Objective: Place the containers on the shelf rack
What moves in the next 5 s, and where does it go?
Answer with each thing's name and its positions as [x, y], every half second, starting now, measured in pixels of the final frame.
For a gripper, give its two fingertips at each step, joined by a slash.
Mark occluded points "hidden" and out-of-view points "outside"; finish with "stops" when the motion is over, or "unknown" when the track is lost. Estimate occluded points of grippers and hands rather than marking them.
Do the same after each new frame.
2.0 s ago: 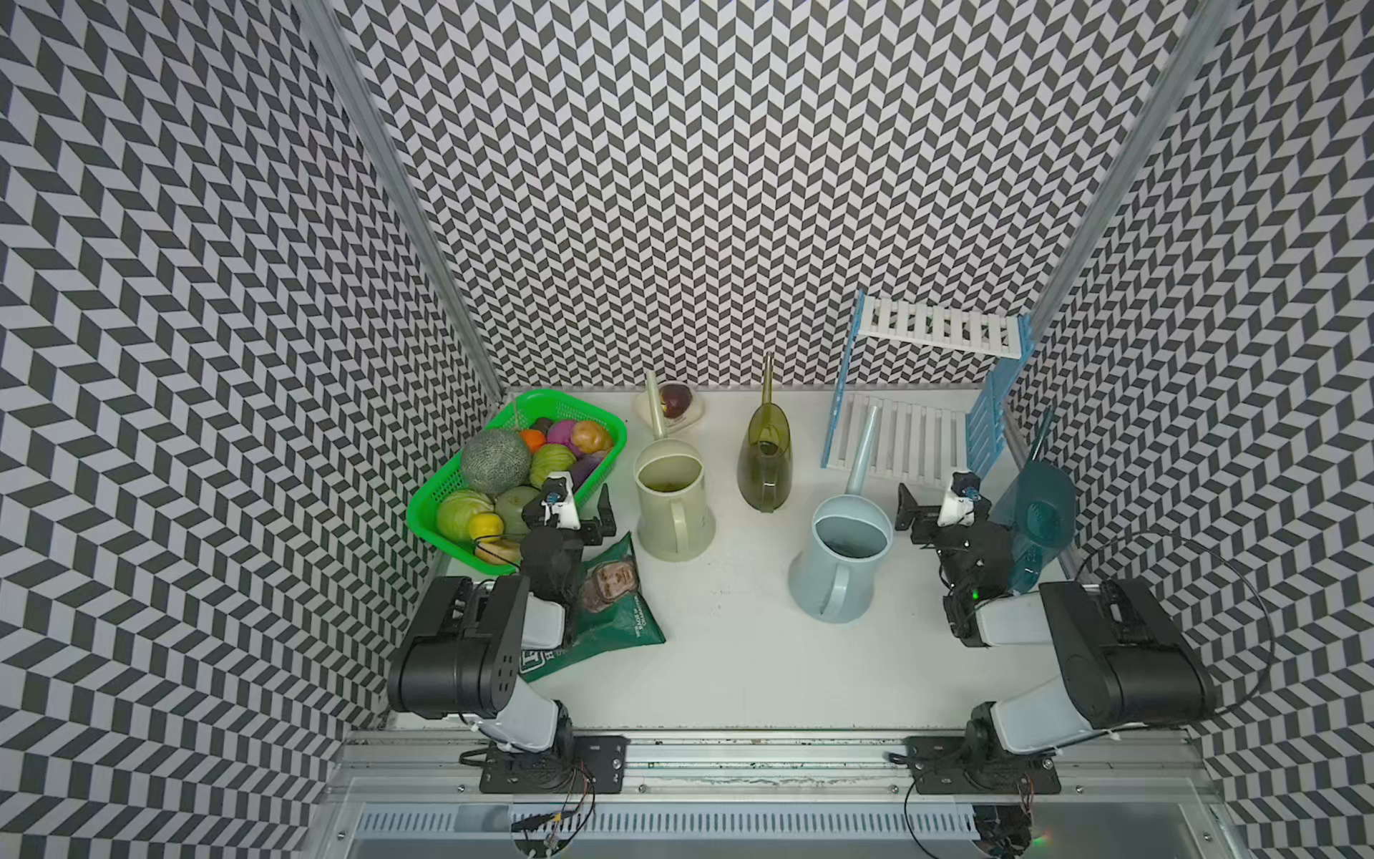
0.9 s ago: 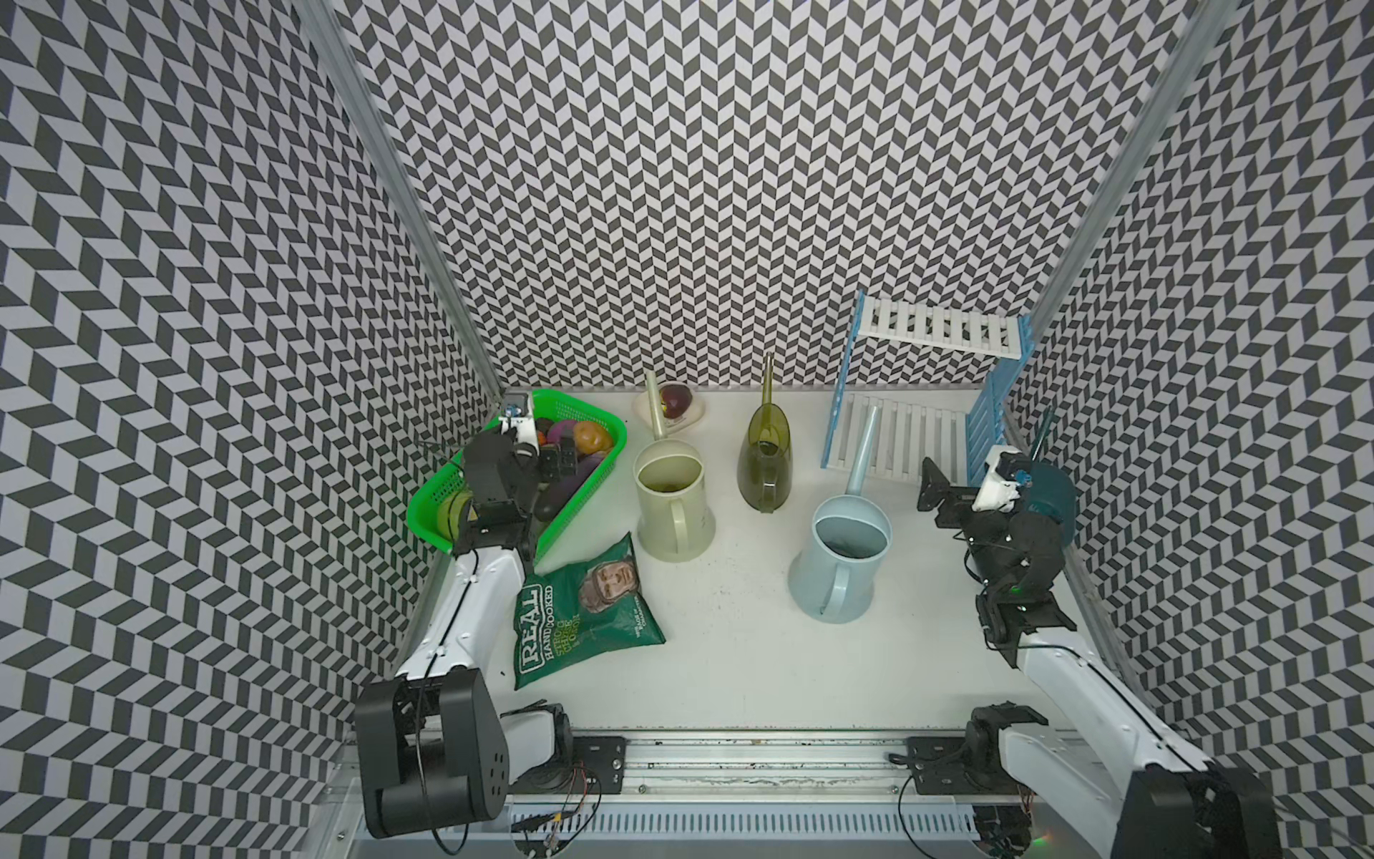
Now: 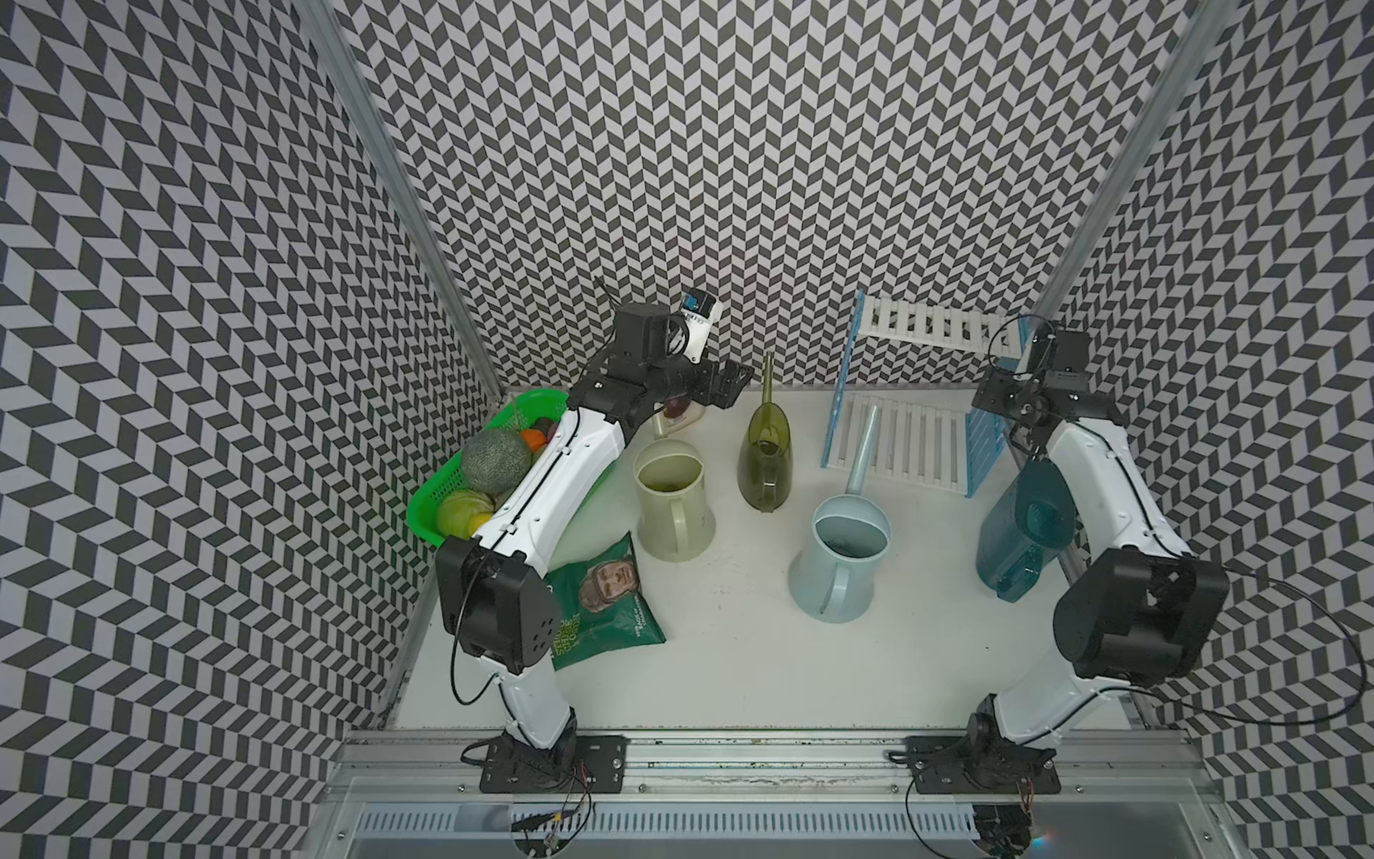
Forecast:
blue and white shelf rack: [923, 395] [923, 395] [921, 391] [921, 391] [921, 391] [909, 388] [897, 392] [884, 398] [869, 404] [857, 407] [846, 408]
translucent olive watering can: [764, 451] [764, 451] [764, 451] [764, 451] [764, 451] [764, 451] [764, 451] [759, 452] [749, 454] [739, 454] [728, 453]
robot's left gripper: [706, 353]/[750, 371] [708, 379]/[751, 397] [717, 385]/[760, 405] [720, 388]/[763, 408] [721, 390]/[764, 412] [730, 392]/[771, 411] [775, 386]/[812, 401] [800, 398]/[832, 408] [792, 413]/[815, 420] [764, 423]/[783, 426] [758, 426]/[775, 429]
robot's right gripper: [983, 385]/[1025, 398] [982, 408]/[1017, 416] [977, 417]/[996, 421] [981, 411]/[1006, 416] [979, 420]/[1002, 425] [972, 428]/[979, 429] [959, 431]/[966, 432] [953, 436]/[960, 437] [938, 436]/[945, 436] [915, 436]/[921, 436] [909, 441]/[916, 441]

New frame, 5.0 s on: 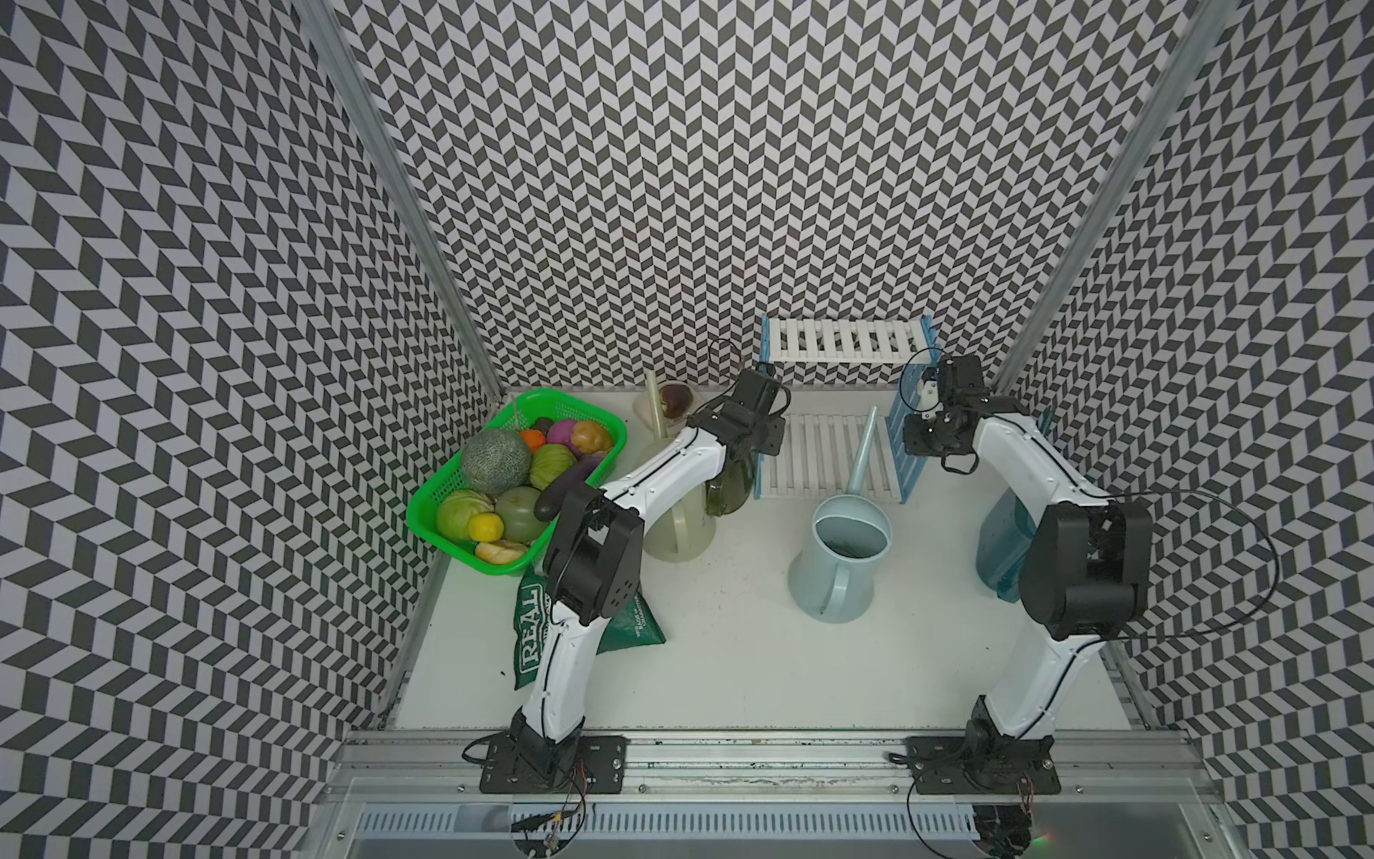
robot's left gripper: [758, 426]/[775, 429] [759, 425]/[778, 429] [758, 425]/[782, 430] [751, 395]/[789, 405] [722, 406]/[771, 435] [708, 422]/[756, 449] [686, 406]/[736, 432] [680, 410]/[729, 434] [681, 411]/[729, 436] [688, 417]/[734, 442] [690, 418]/[736, 444]
robot's right gripper: [909, 441]/[916, 441] [910, 435]/[919, 435] [913, 421]/[925, 422] [921, 407]/[954, 410] [868, 462]/[915, 460] [821, 573]/[878, 569] [821, 600]/[877, 598] [854, 580]/[898, 585] [856, 583]/[889, 583] [862, 574]/[876, 573] [865, 569]/[877, 569]

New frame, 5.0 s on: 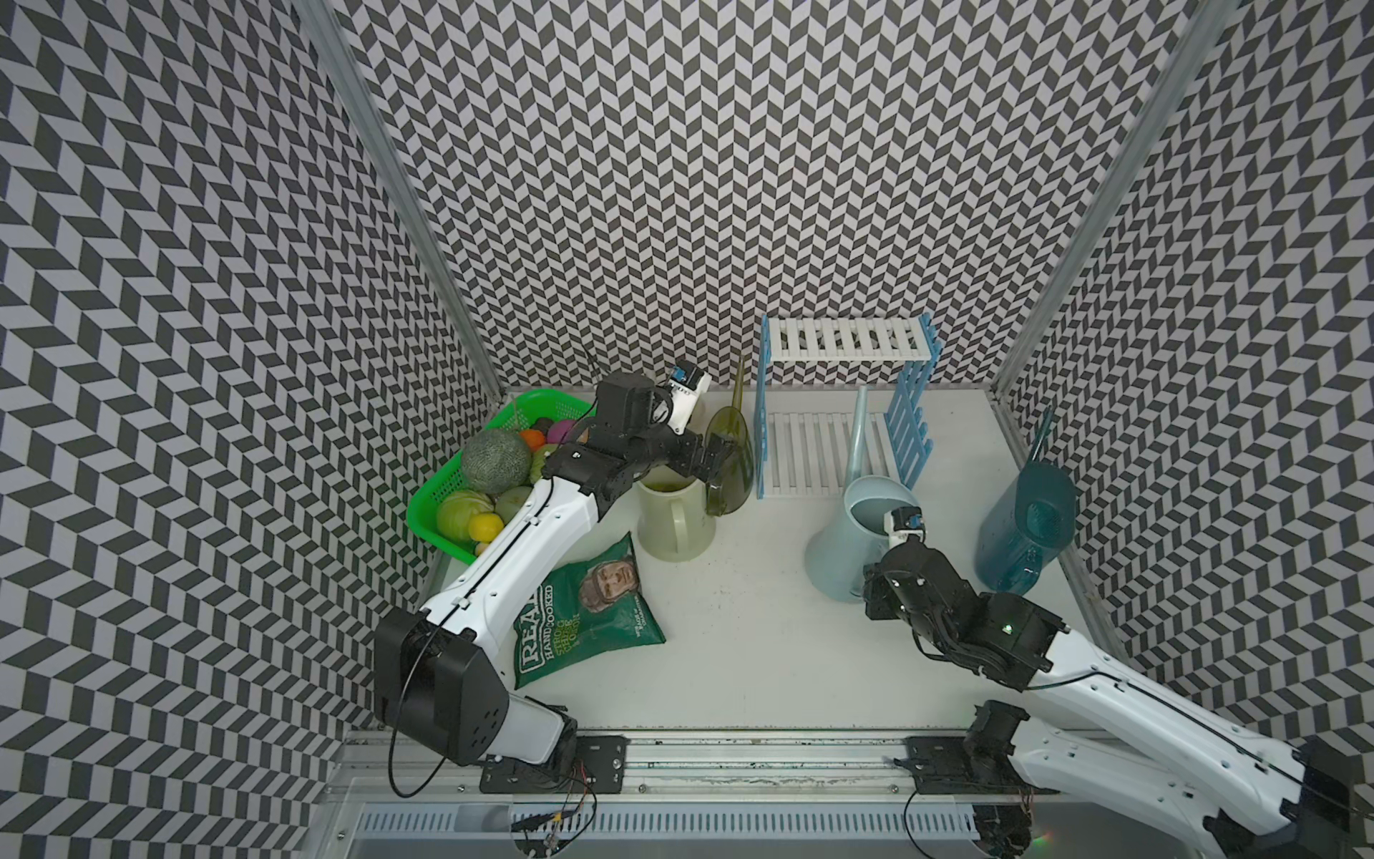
light blue watering can: [857, 528] [852, 507] [852, 489] [850, 479] [855, 463] [859, 445] [861, 434] stops
robot's left gripper: [690, 418]/[736, 444] [691, 419]/[736, 444] [706, 428]/[745, 458] [710, 434]/[747, 465] [709, 434]/[746, 466] [707, 433]/[745, 465] [706, 433]/[744, 465] [706, 433]/[744, 465] [706, 433]/[744, 465] [680, 445]/[723, 478] [649, 498]/[702, 523]
robot's right gripper: [865, 569]/[877, 569] [857, 546]/[869, 545] [858, 525]/[870, 524] [858, 509]/[869, 507] [865, 491]/[877, 490] [863, 464]/[874, 463] [862, 452]/[873, 452] [866, 447]/[877, 447] [860, 443]/[885, 442] [872, 428]/[925, 427] [889, 418]/[951, 420]

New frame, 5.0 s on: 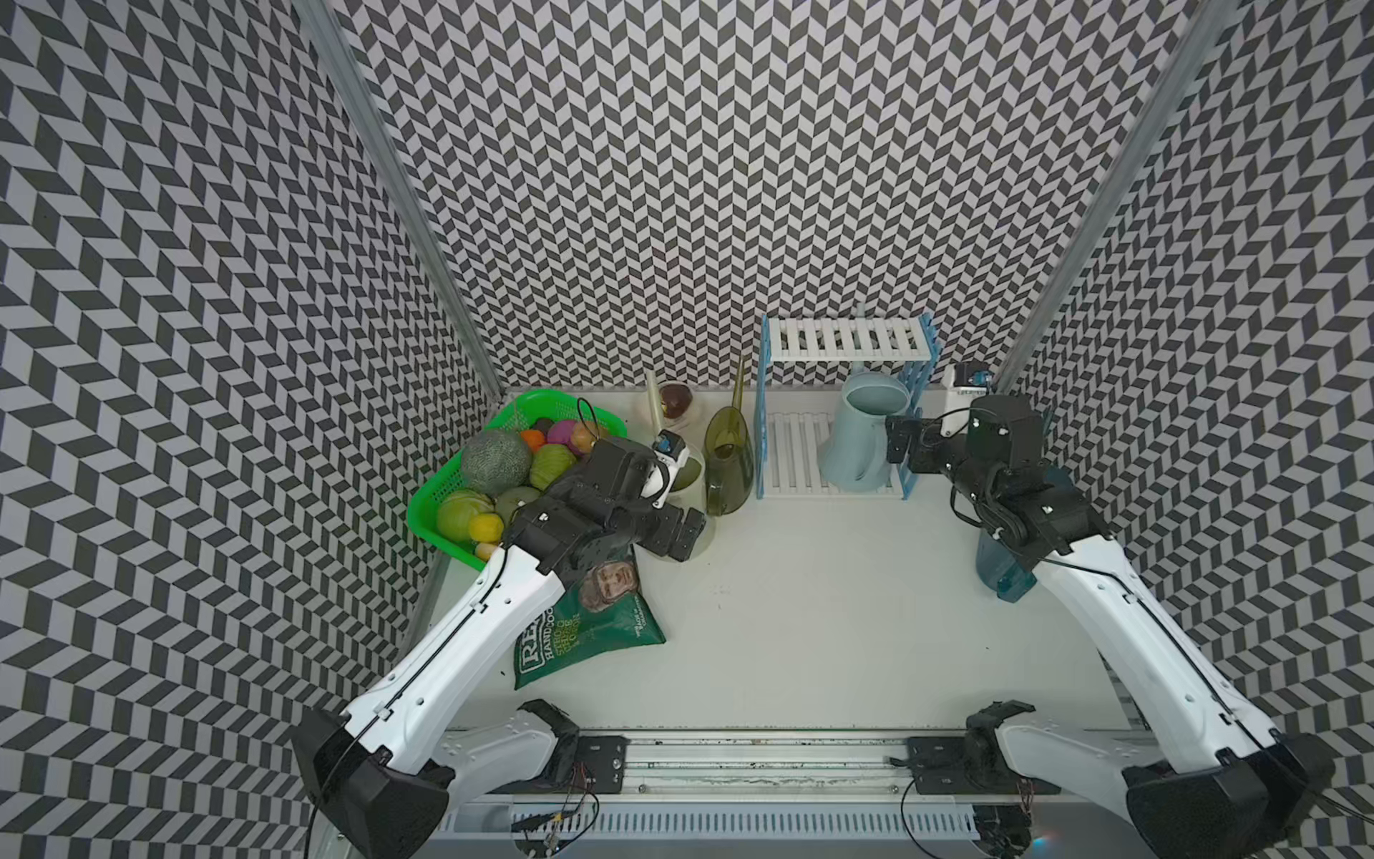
pale green watering can: [672, 492] [672, 492] [666, 472] [665, 470] [664, 467] [664, 466] [667, 464] [666, 454] [675, 442] [691, 433] [706, 425]
robot's left gripper: [649, 498]/[702, 523] [658, 517]/[698, 529] [632, 479]/[666, 487] [633, 482]/[660, 493] [625, 489]/[650, 499] [626, 485]/[647, 494] [637, 487]/[649, 492] [640, 477]/[650, 482] [637, 448]/[647, 452] [644, 419]/[654, 424] [663, 419]/[671, 425]
robot's right gripper: [889, 418]/[951, 420] [891, 424]/[952, 427] [884, 428]/[943, 430] [882, 434]/[940, 435] [877, 442]/[933, 442] [837, 460]/[877, 442] [834, 463]/[873, 443] [835, 461]/[875, 441] [840, 459]/[881, 438] [852, 454]/[899, 439] [863, 449]/[914, 439]

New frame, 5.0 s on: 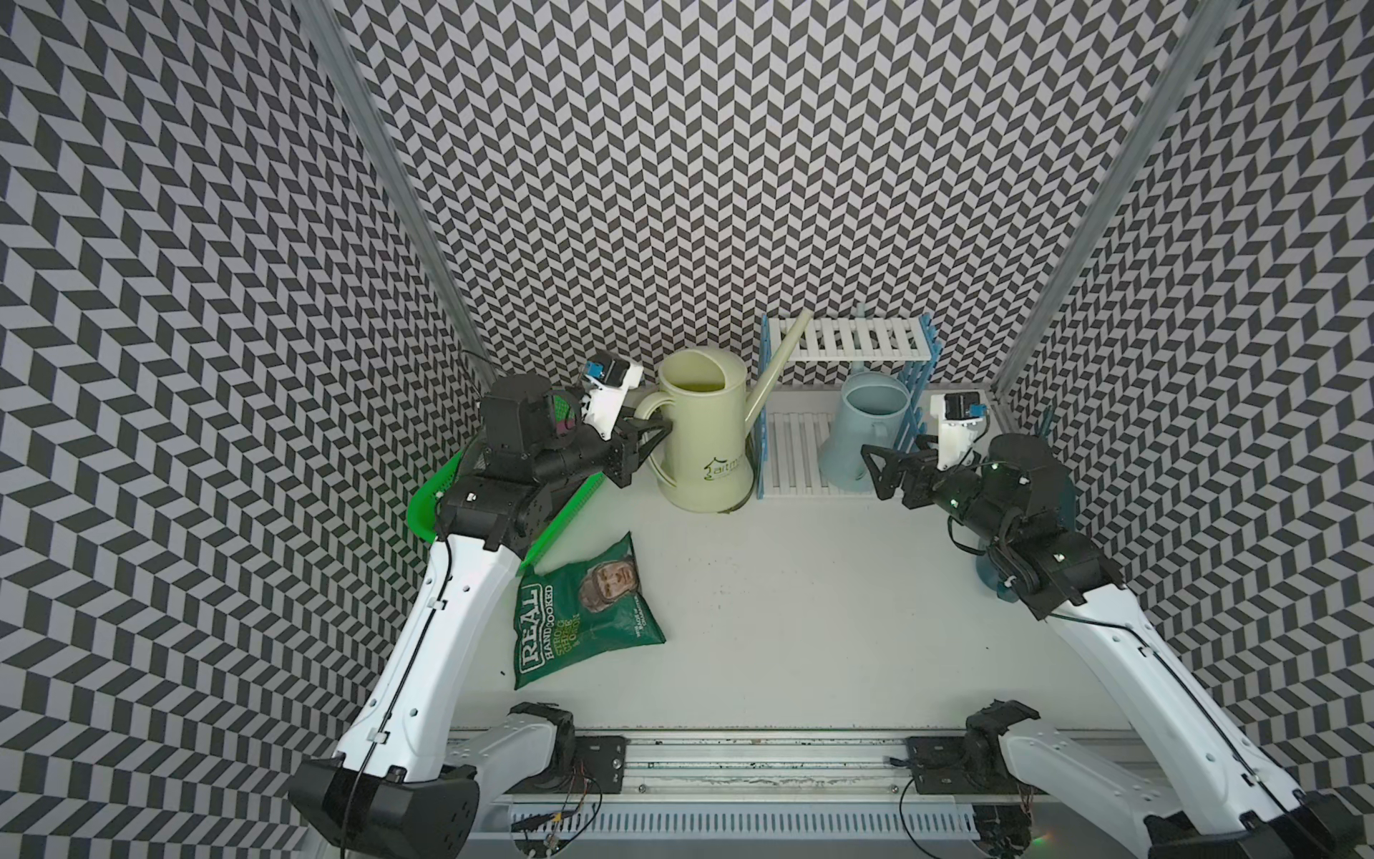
pale green watering can: [706, 425] [786, 365] [811, 299] [810, 282] [816, 273] [820, 279] [827, 283] [832, 296] stops
robot's left gripper: [663, 419]/[671, 425] [741, 358]/[752, 363] [782, 304]/[795, 306] [787, 291]/[800, 292] [799, 288]/[812, 290] [803, 292]/[816, 294] [811, 297]/[824, 298] [814, 306]/[827, 309] [811, 309]/[835, 313] [812, 309]/[840, 315] [808, 310]/[852, 319]
robot's right gripper: [863, 449]/[914, 439] [881, 438]/[939, 437] [929, 434]/[972, 441] [920, 442]/[950, 445] [916, 452]/[928, 453] [912, 464]/[919, 464] [914, 480]/[921, 480] [914, 481]/[921, 481] [910, 479]/[922, 480] [907, 463]/[929, 465] [920, 446]/[957, 451]

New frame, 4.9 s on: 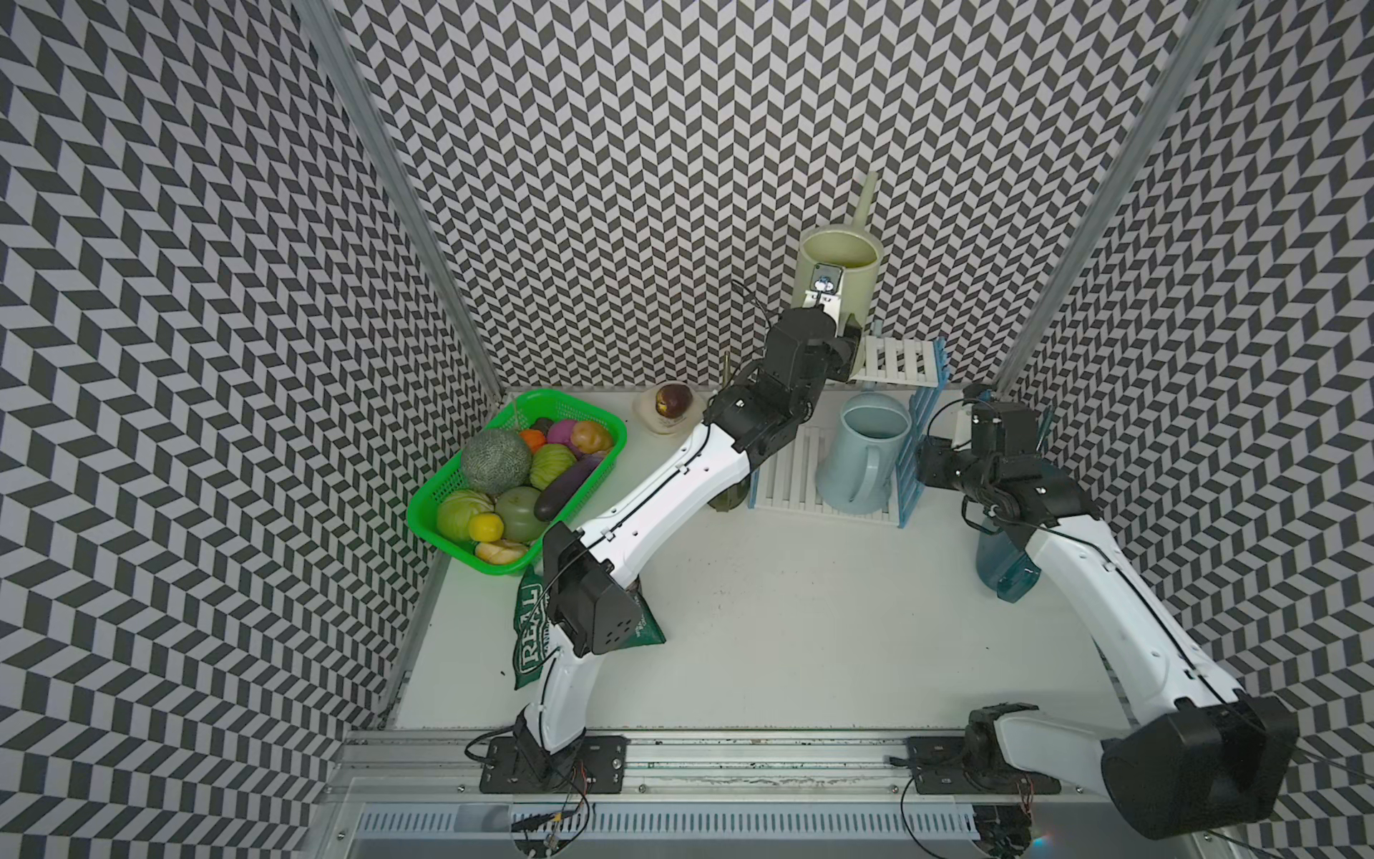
translucent teal watering can: [1026, 524] [1026, 524] [1026, 524] [1026, 524] [1026, 524] [1024, 521] [1022, 517] [1021, 513] [1013, 501] [1030, 446] [1036, 379]
robot's left gripper: [810, 309]/[850, 317] [783, 311]/[850, 328] [796, 360]/[853, 404] [834, 501]/[844, 569] [836, 501]/[843, 573] [837, 503]/[845, 573] [836, 505]/[844, 573] [827, 502]/[837, 567] [812, 488]/[827, 547] [798, 480]/[818, 534] [776, 466]/[802, 516]
robot's right gripper: [916, 449]/[948, 454] [945, 464]/[1000, 476] [989, 511]/[1044, 539] [998, 546]/[1063, 586] [994, 544]/[1052, 582] [988, 547]/[1023, 569] [995, 542]/[1019, 557] [996, 544]/[1009, 552] [993, 536]/[1007, 544] [1021, 488]/[1037, 495] [1039, 427]/[1056, 433]

